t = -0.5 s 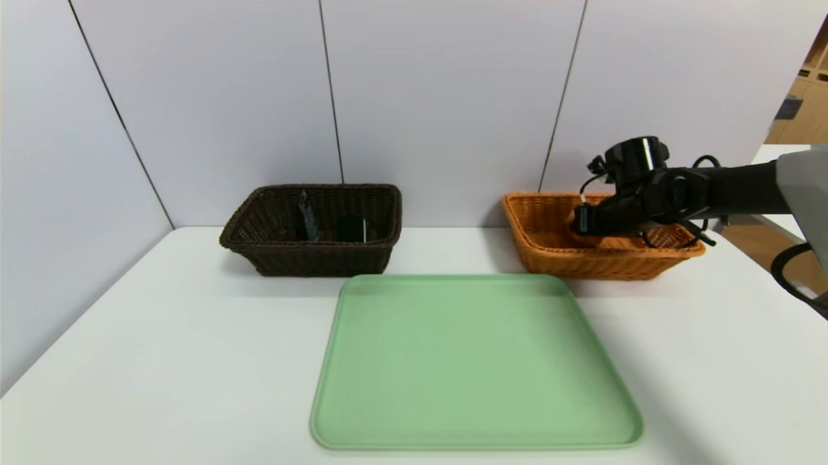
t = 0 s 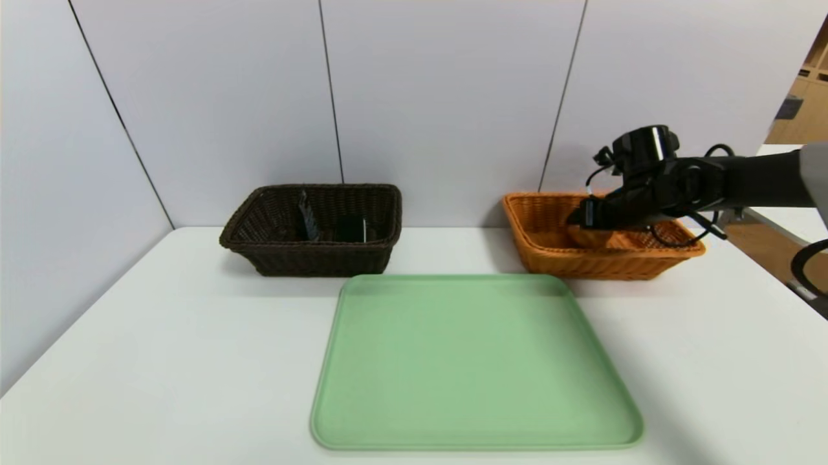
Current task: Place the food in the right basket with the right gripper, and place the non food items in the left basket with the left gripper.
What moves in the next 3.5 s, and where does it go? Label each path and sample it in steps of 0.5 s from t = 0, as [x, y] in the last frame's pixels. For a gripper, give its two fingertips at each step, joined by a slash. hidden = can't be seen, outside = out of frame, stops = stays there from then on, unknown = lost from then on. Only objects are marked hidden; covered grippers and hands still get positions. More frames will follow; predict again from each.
robot's right gripper: [573, 225]/[616, 226] [616, 192]/[675, 194] [723, 198]/[808, 202] outside outside outside outside outside

